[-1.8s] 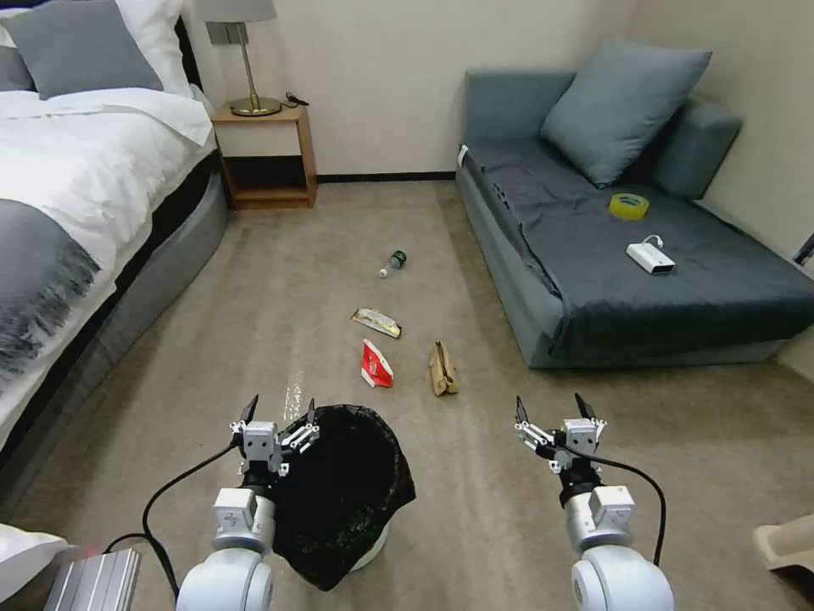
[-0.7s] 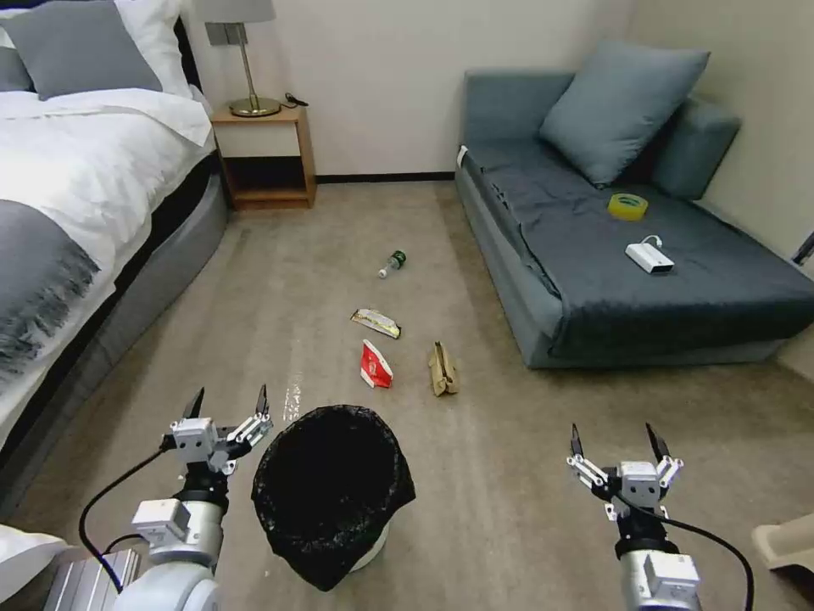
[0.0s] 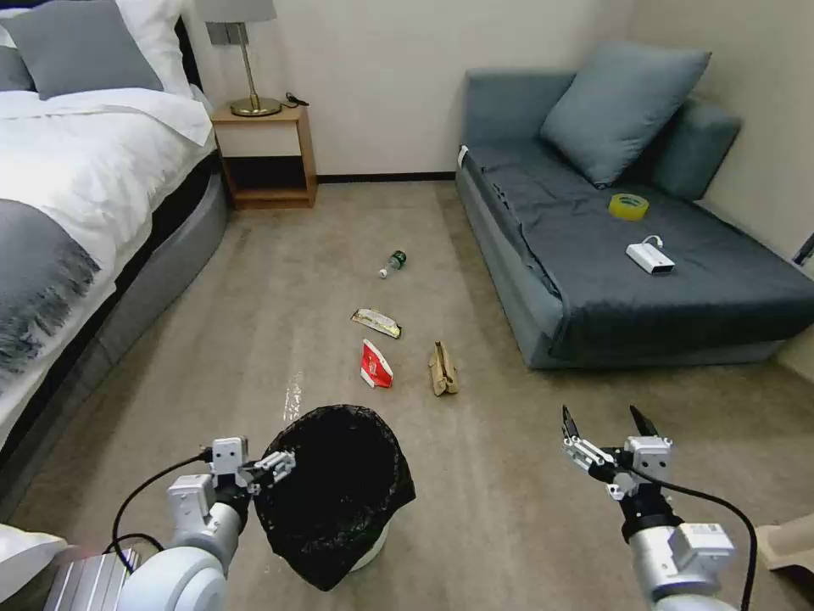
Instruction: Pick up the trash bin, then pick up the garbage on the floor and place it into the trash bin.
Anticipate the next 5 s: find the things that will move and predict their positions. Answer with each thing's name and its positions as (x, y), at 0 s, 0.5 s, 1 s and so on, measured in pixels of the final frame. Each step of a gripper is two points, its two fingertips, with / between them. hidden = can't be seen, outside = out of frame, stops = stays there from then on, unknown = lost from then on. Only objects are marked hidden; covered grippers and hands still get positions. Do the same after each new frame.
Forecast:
trash bin with black liner: (333, 494) (333, 494) (334, 494) (334, 483) (322, 456) (304, 427) (286, 418) (275, 413) (268, 410) (259, 406) (244, 401)
brown paper bag: (443, 370) (443, 370) (443, 370) (443, 370) (443, 370) (443, 370) (443, 370) (443, 372) (444, 385) (446, 407) (450, 441)
red and white snack packet: (375, 365) (375, 365) (375, 365) (375, 365) (375, 365) (375, 365) (375, 365) (375, 367) (375, 380) (373, 402) (371, 435)
yellow and silver wrapper: (376, 322) (376, 322) (376, 322) (376, 322) (376, 322) (376, 322) (376, 322) (376, 323) (376, 333) (375, 349) (373, 375)
robot's left gripper: (237, 448)/(293, 442) (248, 475)/(300, 463) (266, 479)/(290, 474) (275, 465)/(277, 465) (263, 439)/(265, 438) (241, 419)/(243, 418) (220, 410)/(222, 409) (209, 406)/(212, 406) (201, 402)/(204, 401) (195, 400)/(197, 399) (171, 396)/(174, 395)
robot's right gripper: (635, 412)/(567, 412) (635, 405)/(567, 406) (635, 403)/(569, 402) (633, 404)/(567, 401) (613, 395)/(548, 401) (587, 396)/(526, 409) (580, 399)/(520, 413) stops

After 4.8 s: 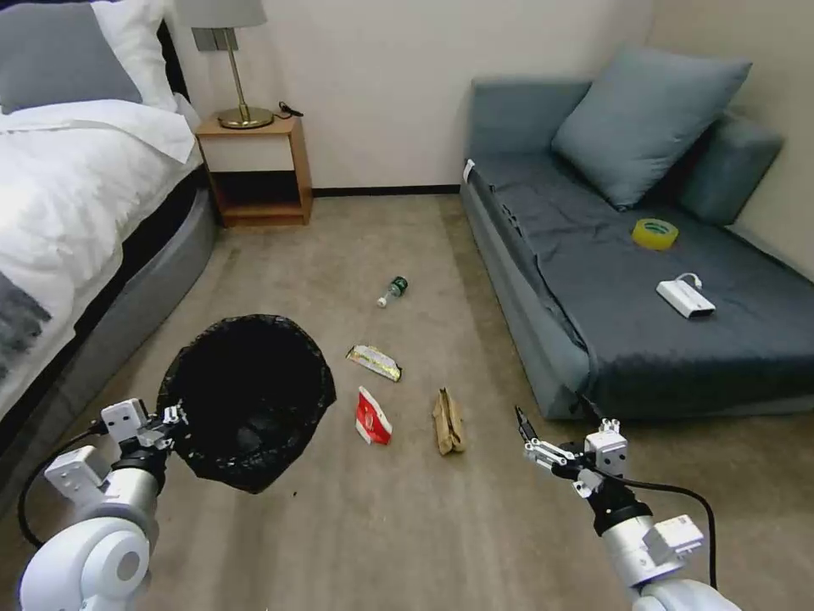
trash bin with black liner: (247, 401) (239, 401) (242, 400) (250, 398) (252, 398) (247, 400) (246, 403) (249, 402) (268, 405) (280, 414) (270, 415)
brown paper bag: (448, 424) (453, 466) (457, 491) (457, 491) (457, 491) (457, 491) (456, 490) (457, 488) (474, 409) (361, 260) (223, 358)
red and white snack packet: (371, 419) (370, 460) (369, 485) stops
yellow and silver wrapper: (374, 363) (373, 393) (371, 410) stops
robot's left gripper: (176, 396)/(178, 395) (170, 396)/(173, 395) (172, 394)/(175, 393) (183, 387)/(185, 386) (190, 385)/(193, 385) (182, 389)/(184, 388) (181, 391)/(184, 390) (186, 389)/(189, 389) (206, 393)/(209, 392) (220, 402)/(223, 401) (215, 405)/(217, 404)
robot's right gripper: (579, 398)/(519, 412) (575, 398)/(516, 412) (546, 392)/(492, 408) (502, 439)/(460, 444) (489, 477)/(447, 477) (481, 483)/(440, 486) (471, 491)/(440, 495) (462, 493)/(454, 494) (471, 421)/(471, 421) (373, 286)/(373, 286) (236, 384)/(236, 384)

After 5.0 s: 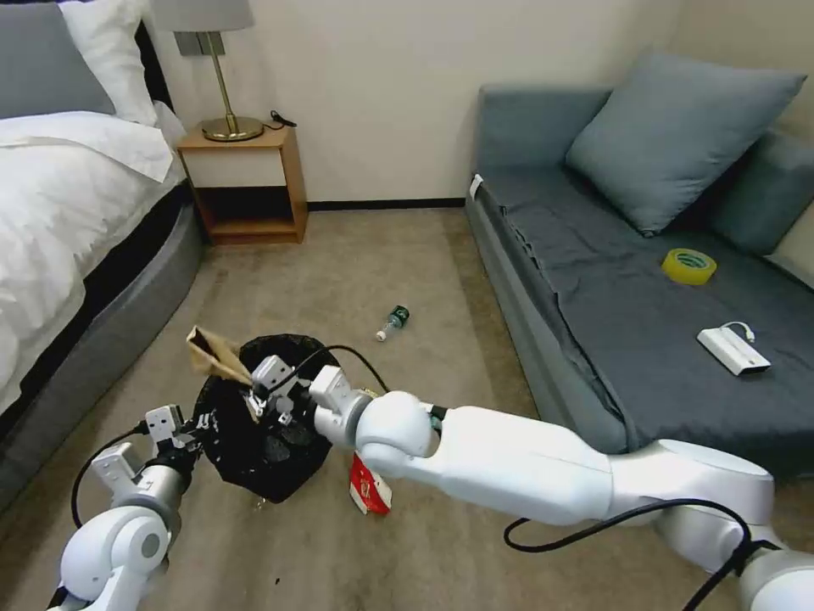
trash bin with black liner: (270, 415) (271, 409) (261, 409) (253, 409) (224, 407) (216, 405) (218, 408) (221, 410) (221, 412) (230, 415) (234, 416)
brown paper bag: (223, 358) (247, 373) (266, 387) (277, 428) (245, 426) (237, 424) (239, 426) (242, 428) (243, 430) (251, 433) (255, 434)
red and white snack packet: (369, 485) (369, 485) (369, 485) (369, 485) (369, 485) (369, 485) (369, 485) (369, 485) (371, 484) (380, 448) (373, 329)
robot's left gripper: (215, 405)/(217, 404) (213, 401)/(215, 400) (209, 401)/(211, 400) (201, 403)/(203, 402) (159, 403)/(161, 402) (152, 401)/(154, 400) (156, 404)/(159, 403) (157, 405)/(160, 404) (159, 407)/(161, 406) (168, 408)/(170, 407) (173, 410)/(176, 409)
robot's right gripper: (236, 384)/(236, 384) (264, 387)/(258, 395) (278, 363)/(253, 397) (277, 349)/(242, 399) (363, 369)/(321, 394) (385, 475)/(341, 491) (394, 476)/(354, 494) (391, 473)/(361, 489) (383, 483)/(374, 488) (384, 464)/(384, 464) (393, 335)/(393, 335)

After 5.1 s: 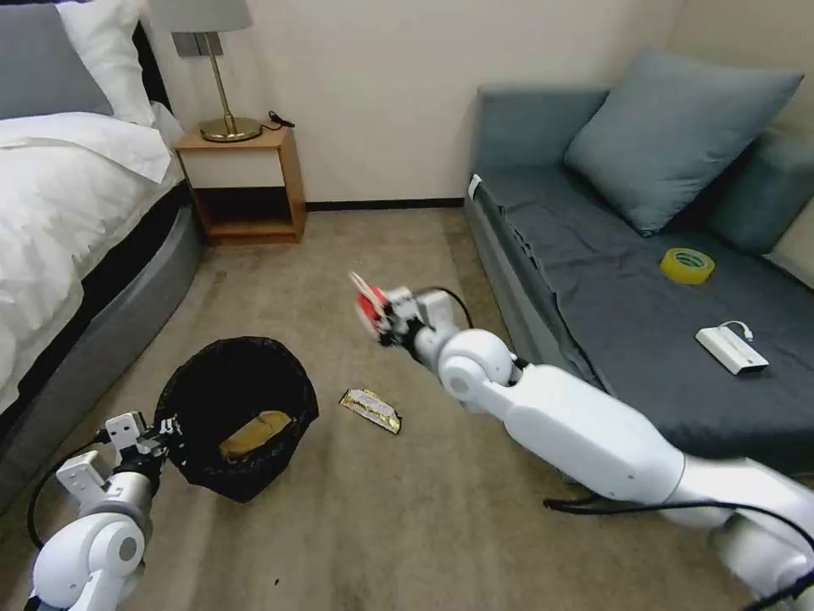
trash bin with black liner: (235, 416) (241, 415) (246, 414) (244, 412) (231, 408) (221, 403) (210, 398) (205, 395) (201, 395) (193, 396) (191, 397)
brown paper bag: (256, 434) (262, 434) (269, 433) (270, 431) (262, 427) (251, 422) (241, 417) (235, 414) (232, 414) (222, 415) (221, 416)
red and white snack packet: (371, 305) (327, 353) (283, 401) (251, 430) (237, 429) (225, 425) (213, 420) (207, 418) (204, 417) (194, 419) (193, 420)
yellow and silver wrapper: (371, 410) (371, 410) (371, 410) (371, 410) hidden hidden (371, 410) (371, 410) (371, 411) (370, 420) (368, 441)
robot's left gripper: (174, 410)/(176, 409) (180, 411)/(182, 410) (186, 409)/(188, 408) (187, 407)/(189, 406) (167, 404)/(169, 403) (149, 397)/(152, 396) (141, 395)/(143, 394) (141, 393)/(143, 392) (136, 393)/(138, 392) (124, 394)/(126, 393) (126, 395)/(129, 394)
robot's right gripper: (374, 317)/(374, 317) (235, 363)/(235, 364) (246, 400)/(242, 404) (270, 386)/(241, 410) (371, 310)/(318, 336) (483, 343)/(428, 359) (520, 382)/(460, 393) (516, 387)/(456, 400) (514, 388)/(454, 401) (512, 390)/(453, 404) (507, 394)/(448, 409)

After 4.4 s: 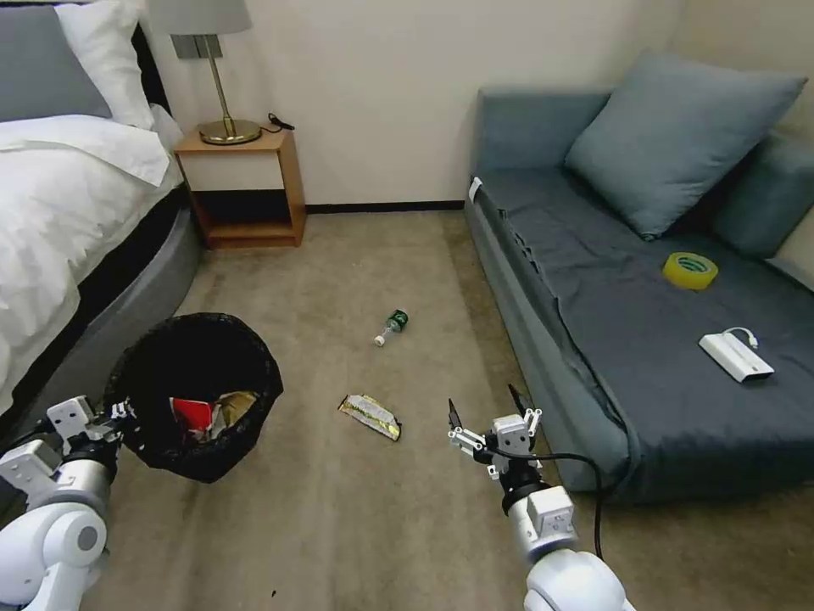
trash bin with black liner: (193, 396) (192, 397) (188, 398) (185, 400) (192, 405) (204, 412) (199, 413) (192, 415) (197, 414) stops
brown paper bag: (223, 415) (221, 416) (217, 417) (215, 419) (222, 423) (233, 429) (229, 431) (221, 432) (227, 432) stops
yellow and silver wrapper: (370, 416) (369, 437) (367, 460) (365, 492) (364, 521) (364, 524) (364, 524) (363, 525) (360, 528) (358, 526) (355, 516)
robot's left gripper: (125, 394)/(128, 393) (127, 396)/(129, 394) (119, 396)/(122, 395) (115, 398)/(118, 397) (121, 399)/(124, 398) (143, 407)/(145, 406) (129, 407)/(131, 406) stops
robot's right gripper: (512, 390)/(453, 404) (507, 395)/(448, 410) (499, 396)/(441, 412) (488, 401)/(431, 419) (464, 397)/(413, 420) (400, 443)/(363, 472) (384, 492)/(350, 519) (382, 507)/(349, 538) (376, 513)/(345, 549) (380, 514)/(350, 552) (375, 518)/(361, 537)

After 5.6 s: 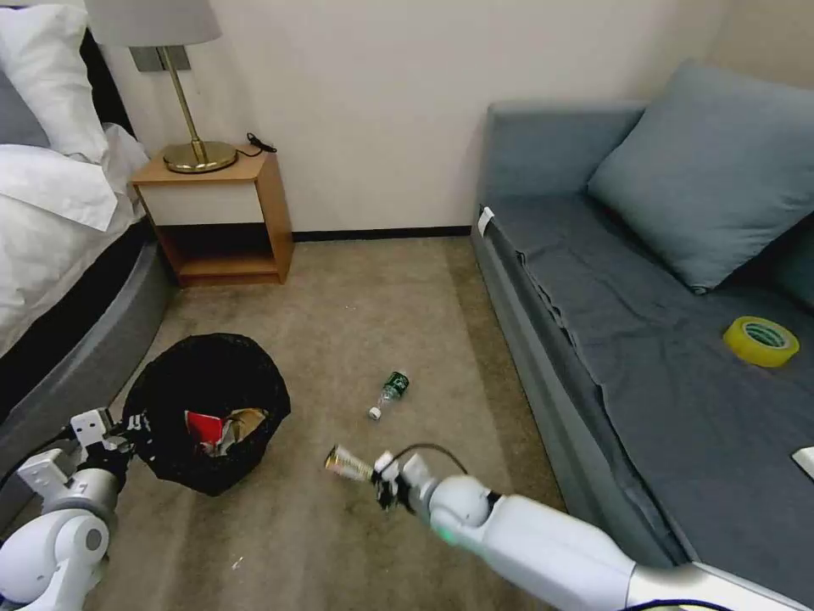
trash bin with black liner: (206, 412) (220, 414) (248, 412) (257, 411) (252, 411) (242, 409) (232, 405) (222, 402) (216, 401) (212, 402) (207, 402)
brown paper bag: (234, 430) (247, 431) (275, 430) (282, 430) (278, 429) (269, 427) (260, 423) (251, 420) (246, 419) (242, 420) (237, 420)
red and white snack packet: (209, 430) (223, 431) (254, 430) (261, 431) (258, 432) (251, 430) (242, 427) (233, 424) (228, 424) (224, 425) (220, 425)
yellow and silver wrapper: (356, 470) (335, 339) (215, 341) (234, 394) (254, 418) (251, 422) (241, 418) (231, 414) (226, 414) (221, 415) (217, 416)
robot's left gripper: (143, 405)/(146, 404) (160, 406)/(162, 405) (193, 403)/(195, 402) (199, 402)/(201, 401) (198, 402)/(200, 401) (182, 399)/(185, 398) (168, 395)/(171, 394) (149, 396)/(151, 395) (157, 395)/(159, 394) (151, 394)/(154, 394) (142, 396)/(144, 395)
robot's right gripper: (373, 482)/(372, 482) (355, 344)/(355, 344) (246, 365)/(246, 365) (262, 408)/(259, 411) (284, 389)/(257, 414) (399, 304)/(351, 333) (490, 334)/(435, 354) (556, 390)/(494, 405) (542, 390)/(479, 405) (534, 385)/(473, 404) (530, 388)/(471, 408)

